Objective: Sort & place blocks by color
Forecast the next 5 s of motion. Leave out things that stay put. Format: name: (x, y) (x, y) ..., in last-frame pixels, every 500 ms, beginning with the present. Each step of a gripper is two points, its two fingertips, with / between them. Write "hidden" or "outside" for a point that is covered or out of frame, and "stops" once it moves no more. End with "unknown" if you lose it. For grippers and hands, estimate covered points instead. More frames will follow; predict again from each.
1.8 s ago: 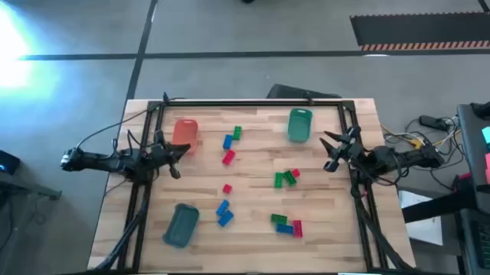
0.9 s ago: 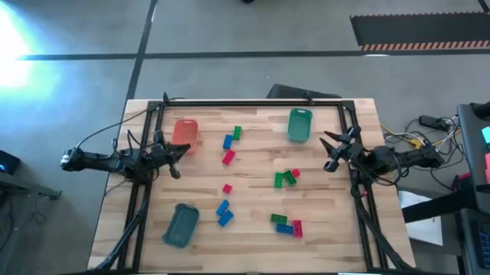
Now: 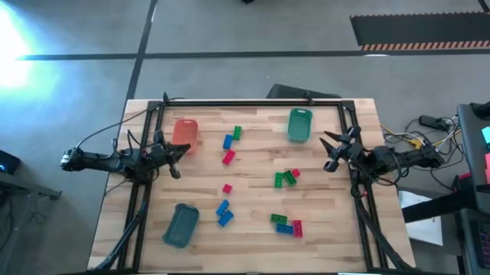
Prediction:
robot's left gripper: (191, 147)/(191, 147) (191, 147)/(191, 147) (191, 147)/(191, 147) (190, 146)/(191, 147) (180, 135)/(180, 136) (168, 128)/(168, 128) (164, 125)/(164, 125) (165, 126)/(165, 126) (162, 124)/(162, 125) stops
robot's right gripper: (315, 141)/(319, 136) (315, 141)/(319, 136) (315, 141)/(319, 136) (317, 139)/(318, 136) (317, 143)/(317, 139) (311, 141)/(313, 136) (296, 143)/(298, 138) (290, 157)/(293, 153) (280, 165)/(284, 162) (273, 167)/(279, 164) (282, 187)/(293, 182)

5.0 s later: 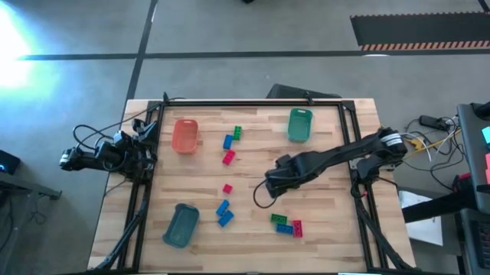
green block: hidden hidden hidden hidden hidden hidden (243, 138) (221, 126) (200, 118) (189, 121) (188, 132)
robot's right gripper: (282, 187)/(293, 182) (286, 190)/(297, 184) (288, 187)/(298, 181) (288, 186)/(296, 182) (289, 185)/(294, 182) (285, 172)/(290, 169) (242, 144)/(246, 139) (219, 126)/(223, 122) (199, 123)/(202, 118) (189, 127)/(193, 123) (189, 131)/(194, 125)

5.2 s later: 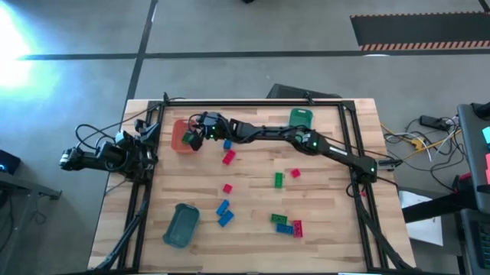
robot's left gripper: (164, 125)/(164, 125) (172, 130)/(172, 130) (192, 138)/(192, 138) (215, 143)/(215, 143) (223, 158)/(223, 158) (230, 163)/(230, 163) (225, 154)/(233, 160) (228, 154)/(236, 160) (226, 152)/(234, 158) (228, 154)/(235, 159) (229, 155)/(233, 159)
robot's right gripper: (188, 130)/(194, 124) (211, 141)/(215, 132) (236, 171)/(238, 162) (264, 167)/(266, 157) (287, 159)/(288, 149) (295, 157)/(296, 147) stops

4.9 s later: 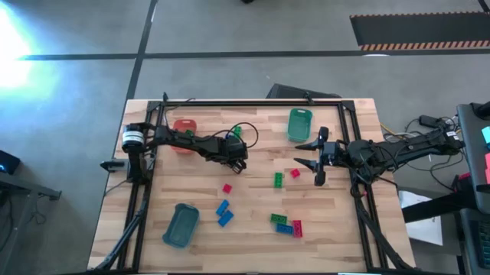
robot's left gripper: (229, 155)/(233, 158) (227, 166)/(230, 172) (196, 218)/(193, 225) (185, 219)/(183, 227) (185, 219)/(184, 228) (215, 181)/(218, 189) (229, 147)/(235, 152) (223, 137)/(233, 143) (222, 138)/(233, 143) (222, 140)/(233, 145) (225, 141)/(230, 143)

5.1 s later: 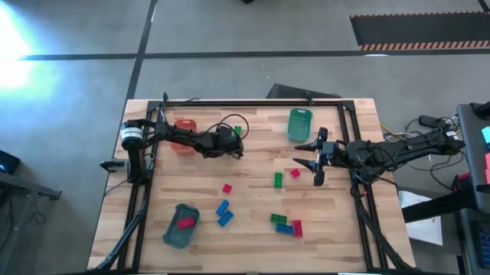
blue block: hidden hidden (249, 169) (249, 173) (249, 176) (249, 175) (249, 173) (258, 158) (273, 138) hidden hidden
robot's left gripper: (225, 141)/(230, 143) (228, 139)/(233, 142) (249, 159)/(252, 166) (249, 172)/(251, 180) (249, 173)/(251, 181) (249, 171)/(250, 179) (248, 170)/(250, 180) (243, 161)/(248, 177) (224, 147)/(233, 160) stops
robot's right gripper: (293, 159)/(294, 149) (293, 159)/(294, 149) (284, 167)/(284, 156) (268, 171)/(268, 159) (254, 179)/(253, 161) (249, 179)/(249, 162) (249, 175)/(249, 167) (249, 169)/(250, 162) (290, 120)/(295, 117) (295, 121)/(300, 118) (295, 121)/(300, 119)

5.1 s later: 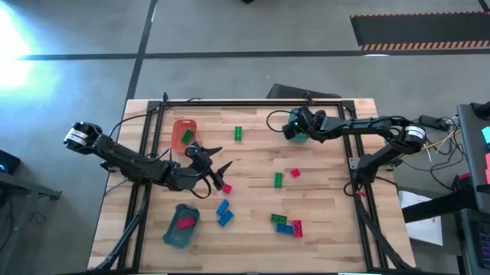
robot's left gripper: (223, 149)/(232, 161) (223, 149)/(232, 161) (224, 147)/(234, 158) (235, 141)/(245, 150) (235, 131)/(246, 138) (233, 132)/(244, 137) (235, 134)/(246, 138) (236, 135)/(243, 138) (237, 135)/(243, 137) (221, 125)/(226, 128) (188, 133)/(194, 135)
robot's right gripper: (294, 121)/(301, 119) (294, 121)/(302, 117) (293, 120)/(301, 116) (289, 137)/(296, 130) (291, 139)/(297, 131) stops

